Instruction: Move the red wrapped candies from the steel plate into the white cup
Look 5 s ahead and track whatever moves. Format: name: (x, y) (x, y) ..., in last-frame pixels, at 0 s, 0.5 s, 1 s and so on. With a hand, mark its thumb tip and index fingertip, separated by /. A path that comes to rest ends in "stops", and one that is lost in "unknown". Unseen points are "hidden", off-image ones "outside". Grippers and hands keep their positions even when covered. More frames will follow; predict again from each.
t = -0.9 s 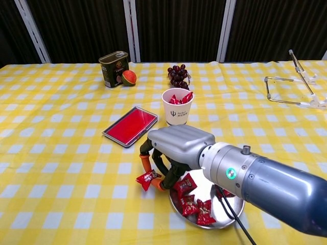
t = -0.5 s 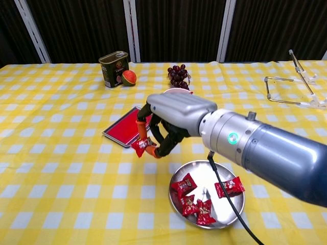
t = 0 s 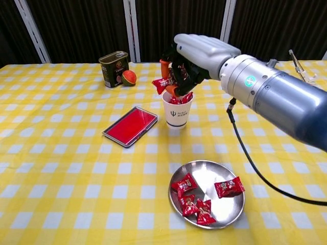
red wrapped candy: (163, 84) (186, 81) (187, 94) (180, 98) stops
red wrapped candy: (229, 187) (229, 187) (229, 187) (229, 187) (229, 187) (229, 187) (229, 187) (229, 187) (229, 187) (228, 188) (221, 173)
right robot hand: (167, 88)/(166, 78) (189, 83)/(188, 75) (190, 94)/(188, 85) (189, 93)/(182, 78) (197, 89)/(189, 72) (227, 101)/(215, 82) (228, 167)/(211, 148) (231, 188)/(217, 171) (231, 192)/(221, 177) (233, 193)/(225, 181) (226, 178)/(222, 168)

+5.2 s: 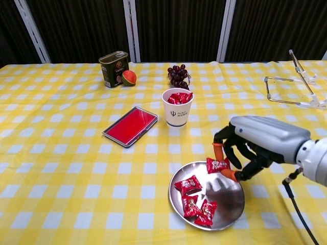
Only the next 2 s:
red wrapped candy: (218, 165) (197, 102) (185, 94) (181, 93) (180, 94)
right robot hand: (222, 171)/(220, 161) (199, 106)/(200, 97) (187, 98)/(187, 89) (183, 95)/(180, 83) (182, 93)/(175, 75)

